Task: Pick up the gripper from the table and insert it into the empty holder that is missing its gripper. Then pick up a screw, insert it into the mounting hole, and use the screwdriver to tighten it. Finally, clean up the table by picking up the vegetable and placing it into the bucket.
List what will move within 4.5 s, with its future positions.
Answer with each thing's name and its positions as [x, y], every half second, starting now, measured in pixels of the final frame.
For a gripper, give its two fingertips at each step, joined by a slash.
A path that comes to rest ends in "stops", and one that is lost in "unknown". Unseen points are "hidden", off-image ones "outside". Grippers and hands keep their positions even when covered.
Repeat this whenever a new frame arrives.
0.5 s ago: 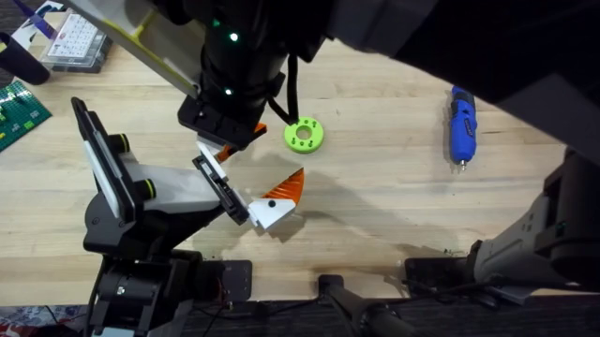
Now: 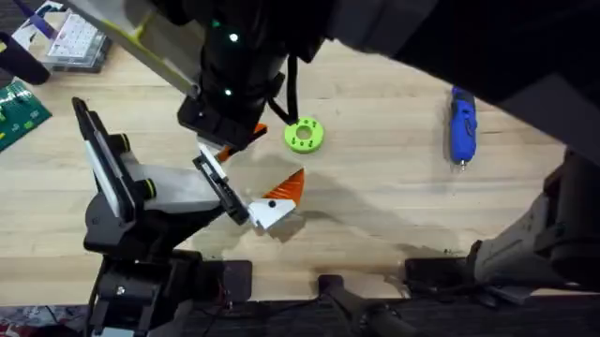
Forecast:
right gripper: [214, 153]/[226, 138] [213, 154]/[225, 139] [212, 154]/[224, 139] [212, 154]/[224, 139] [212, 155]/[224, 140] [211, 155]/[223, 140] [213, 156]/[225, 141] [215, 156]/[227, 140] [215, 163]/[239, 132] [203, 173]/[247, 118]

